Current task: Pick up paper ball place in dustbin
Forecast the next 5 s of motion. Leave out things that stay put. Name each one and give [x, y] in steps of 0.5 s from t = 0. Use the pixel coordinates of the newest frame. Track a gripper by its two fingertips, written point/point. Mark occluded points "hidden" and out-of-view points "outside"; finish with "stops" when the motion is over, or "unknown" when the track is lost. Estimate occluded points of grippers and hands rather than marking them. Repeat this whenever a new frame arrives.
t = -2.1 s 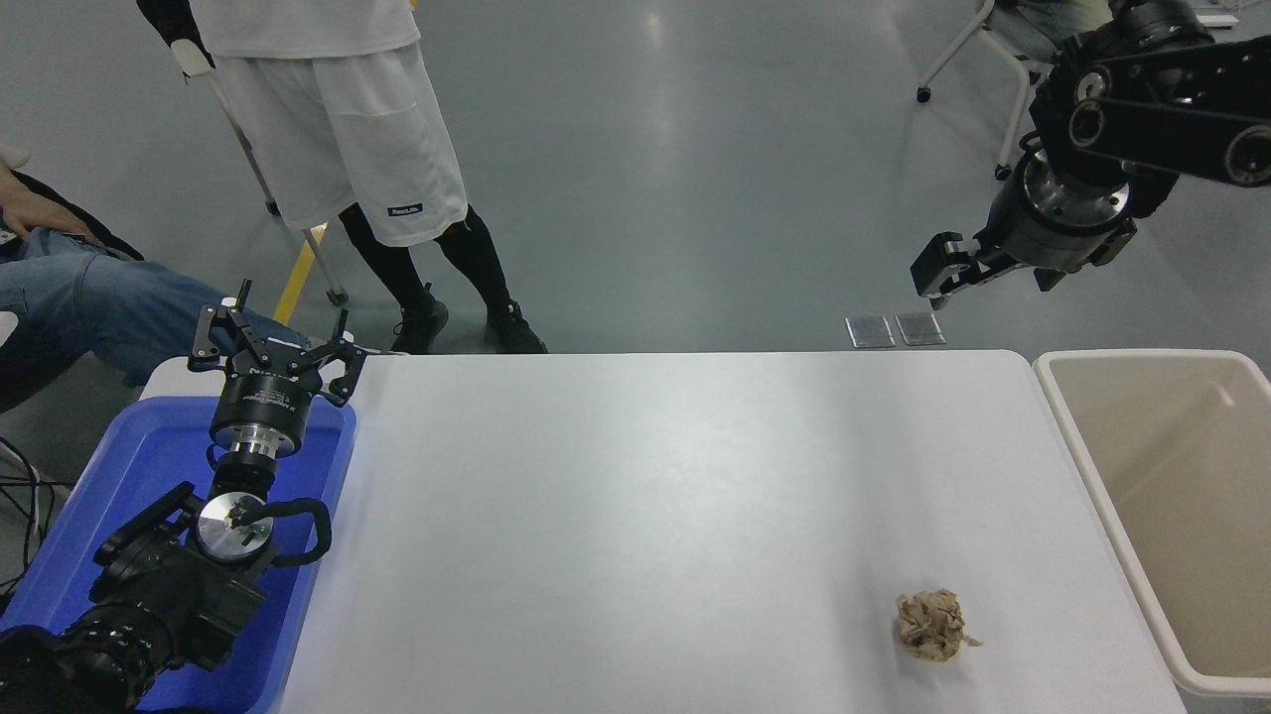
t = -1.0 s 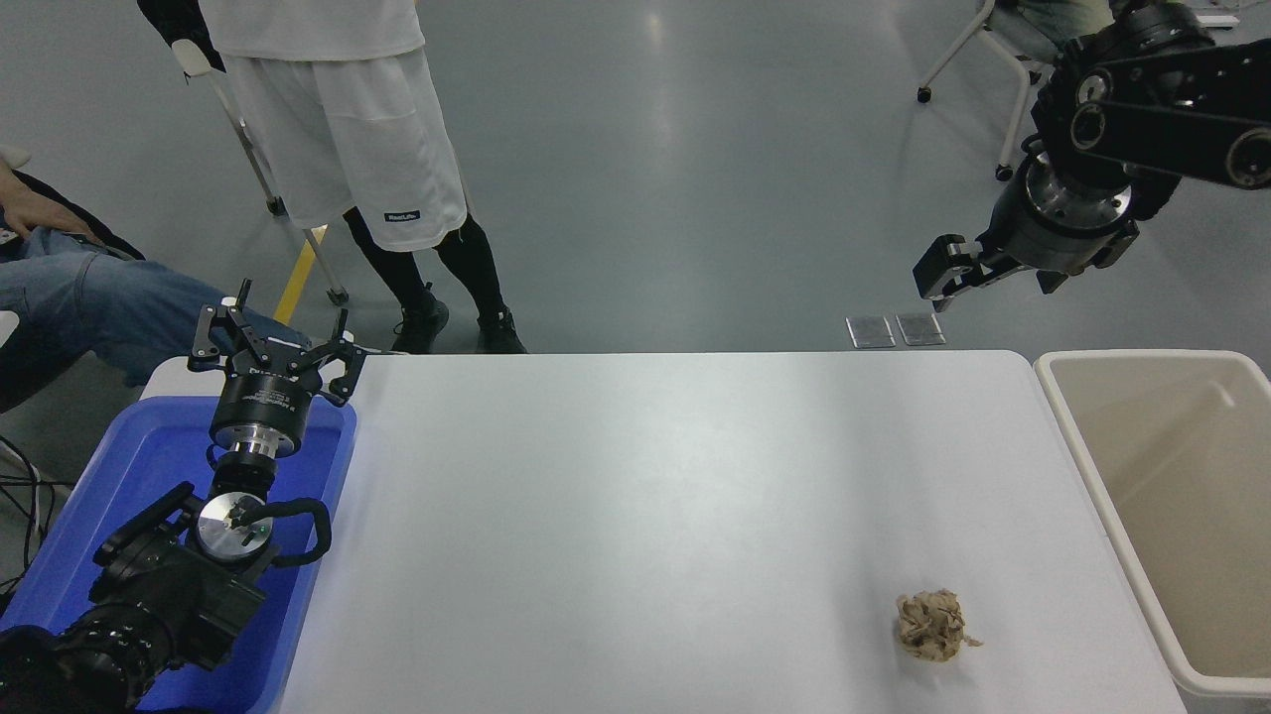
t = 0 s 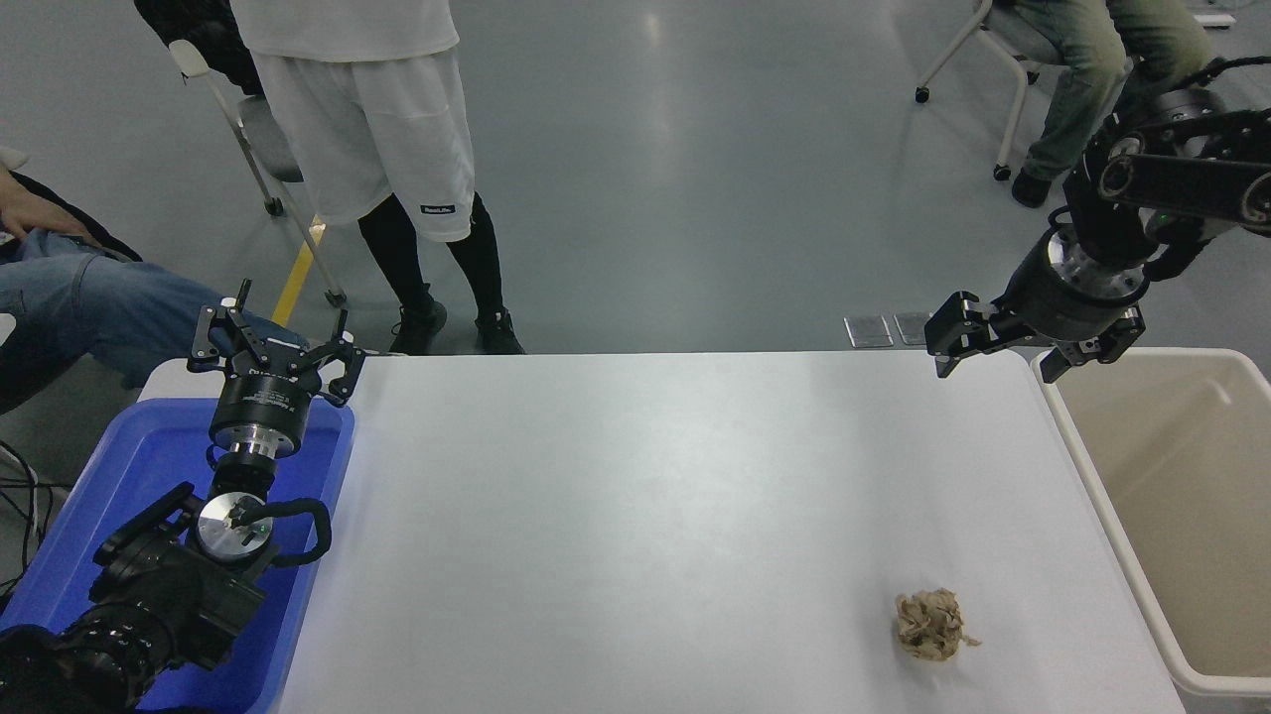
crumpled brown paper ball: [931, 625] [931, 625] [931, 625] [931, 625] [931, 625] [929, 627] [929, 626] [929, 629] [935, 634] [936, 633] [973, 552]
robot's right gripper: [946, 370]/[1043, 378] [967, 417]/[1064, 427] [948, 518]/[1040, 521] [919, 600]/[1008, 605] [906, 639]/[994, 646] [903, 610]/[987, 623] [901, 607]/[984, 622] [901, 616]/[977, 631] [933, 637]/[935, 637] [932, 636]/[932, 636] [966, 591]/[966, 591]

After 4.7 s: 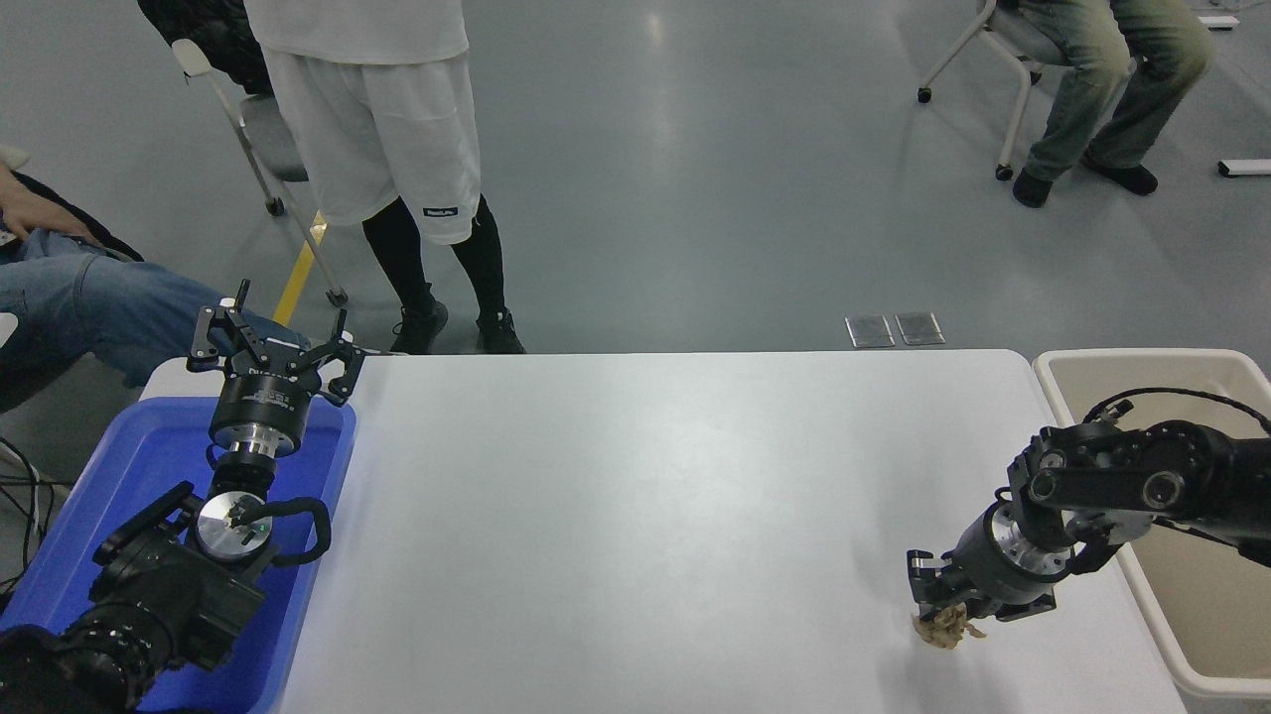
crumpled brown paper ball: [943, 621] [993, 505] [1026, 390] [1068, 323] [1186, 315] hidden hidden [1267, 464] [1260, 475] [1259, 485] hidden
robot's right gripper: [939, 621]/[939, 621] [989, 542]/[989, 542] [1019, 361]/[1019, 361] [1045, 300]/[1045, 300] [1174, 307]/[1174, 307] outside outside outside outside [1258, 464]/outside outside

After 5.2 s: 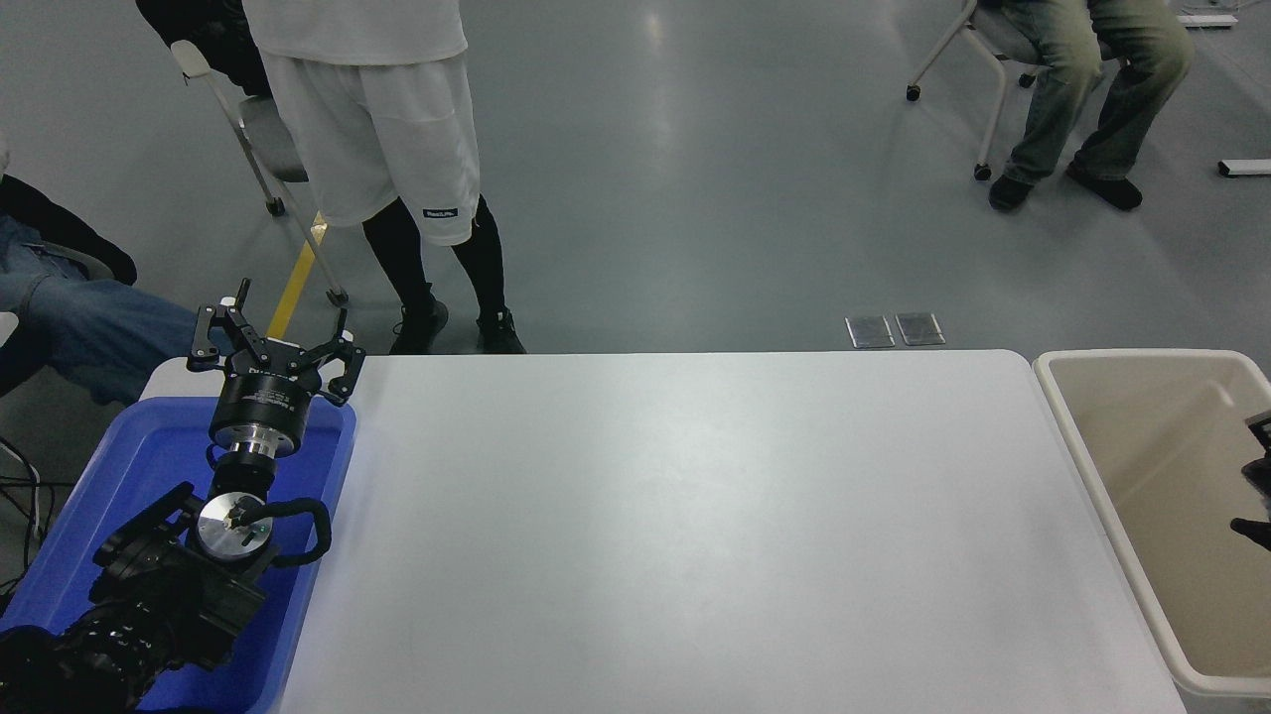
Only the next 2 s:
robot's right gripper: outside [1227, 415]/[1255, 494] [1106, 344]/[1078, 417] [1062, 292]/[1002, 350] [1034, 295]/[963, 342]

